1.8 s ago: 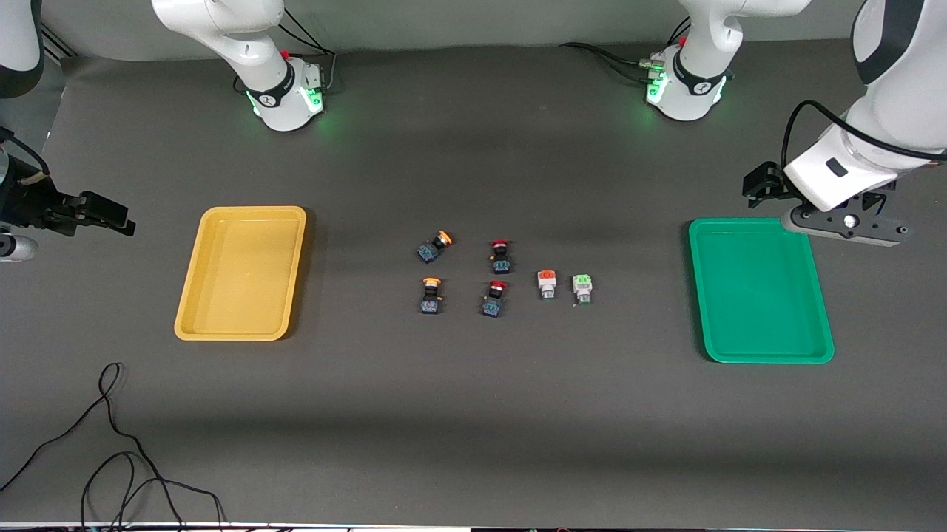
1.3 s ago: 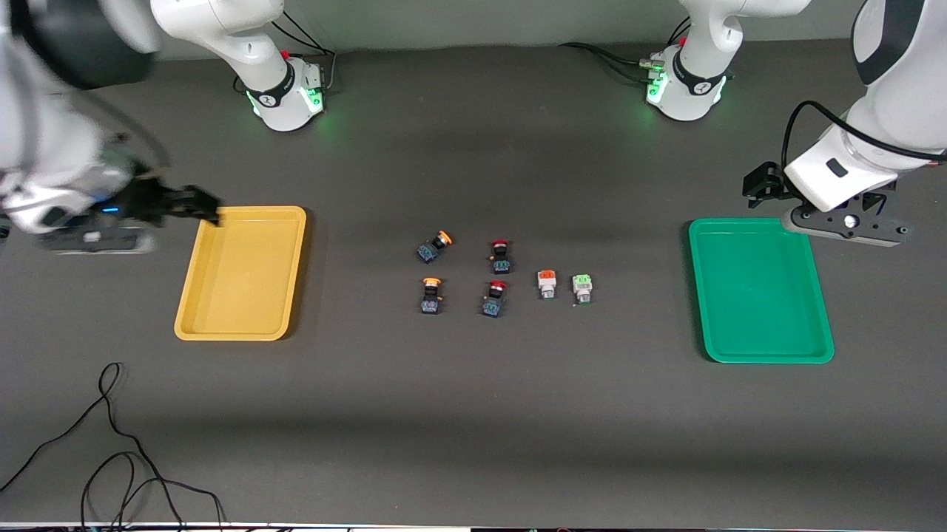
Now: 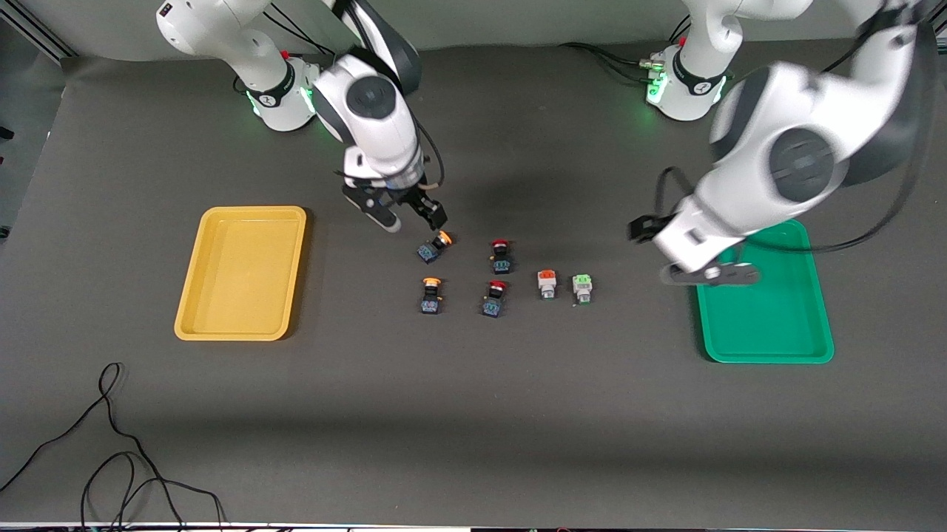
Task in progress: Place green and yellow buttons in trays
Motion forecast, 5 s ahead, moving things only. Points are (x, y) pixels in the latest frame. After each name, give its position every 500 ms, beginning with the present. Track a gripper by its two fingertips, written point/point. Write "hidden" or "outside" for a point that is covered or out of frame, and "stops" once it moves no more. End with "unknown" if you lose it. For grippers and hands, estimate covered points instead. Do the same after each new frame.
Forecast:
yellow-capped black button: (434, 247) (434, 247) (434, 247) (434, 246) (431, 241) (355, 248) (221, 271) (177, 283) (203, 286) (219, 290) (228, 294)
green-topped grey button: (582, 288) hidden hidden hidden hidden hidden (722, 263) (750, 274) (800, 293) (780, 287) (777, 284)
robot's left gripper: (640, 239)/(692, 240) (584, 268)/(628, 267) (568, 279)/(608, 279) (564, 281)/(601, 280) (568, 285)/(596, 284) (574, 289)/(591, 289) (650, 261)/(671, 258) (794, 271)/(818, 272) (797, 290)/(819, 293) (765, 287)/(783, 290) (767, 283)/(785, 285)
robot's right gripper: (402, 204)/(433, 227) (416, 229)/(443, 251) (418, 235)/(446, 256) (429, 245)/(441, 254) (428, 235)/(441, 245) (348, 244)/(366, 250) (196, 274)/(217, 274) (160, 279)/(179, 277) (195, 282)/(211, 280) (206, 290)/(225, 287) (178, 305)/(217, 297)

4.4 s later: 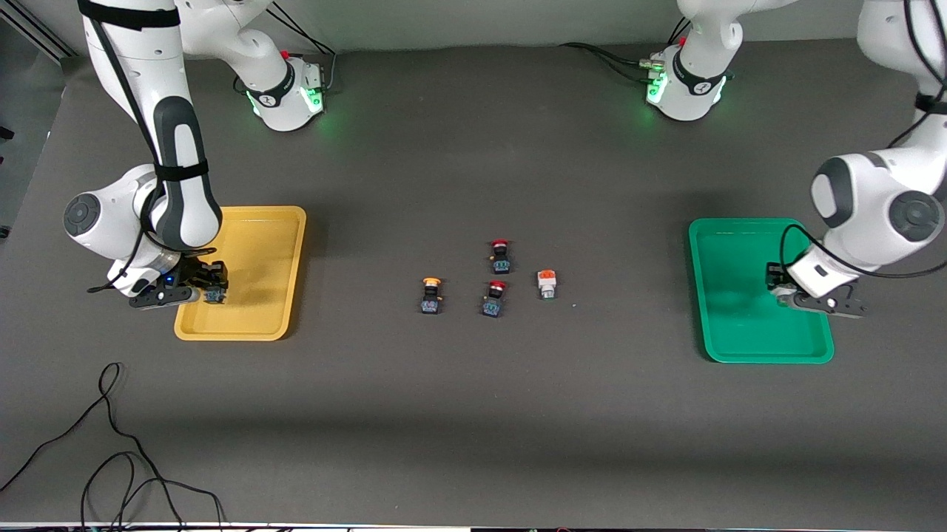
yellow-capped black button: (431, 296) (431, 296) (431, 296) (431, 296) (431, 296) hidden hidden hidden (431, 285) (346, 280) (258, 275)
robot's left gripper: (772, 287)/(791, 290) (766, 284)/(784, 286) (760, 279)/(793, 284) (748, 265)/(794, 272) (635, 268)/(681, 269) (548, 289)/(588, 290) (539, 289)/(577, 290) (535, 286)/(573, 285) (539, 287)/(570, 286) (548, 293)/(564, 293) (603, 280)/(622, 279)
robot's right gripper: (208, 287)/(224, 285) (186, 302)/(223, 295) (166, 314)/(211, 305) (302, 303)/(348, 298) (400, 295)/(442, 297) (415, 310)/(453, 312) (414, 313)/(443, 315) (420, 314)/(437, 315) (412, 296)/(431, 298) (271, 287)/(292, 285) (200, 292)/(218, 289)

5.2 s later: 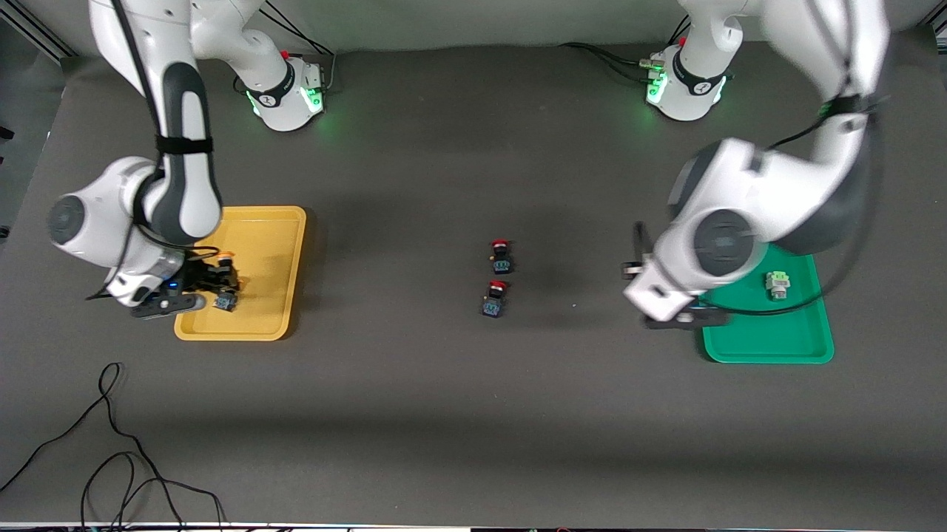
yellow-capped black button: (225, 273) (251, 275) stops
orange-topped grey button: hidden (759, 278) (778, 294) (739, 296) stops
robot's left gripper: (649, 275)/(670, 273) (761, 283)/(784, 285) (755, 302)/(775, 306) (731, 298)/(748, 301) (727, 298)/(746, 301) (738, 298)/(782, 304) (796, 253)/(852, 257) (814, 211)/(879, 217) (794, 206)/(858, 215) (789, 202)/(855, 211) (783, 201)/(847, 210)
robot's right gripper: (220, 290)/(236, 287) (241, 291)/(261, 288) (224, 299)/(262, 292) (190, 286)/(236, 277) (165, 277)/(218, 266) (139, 267)/(193, 261) (111, 245)/(165, 240) (89, 230)/(141, 227) (81, 228)/(134, 226) (67, 226)/(119, 226) (68, 226)/(120, 226)

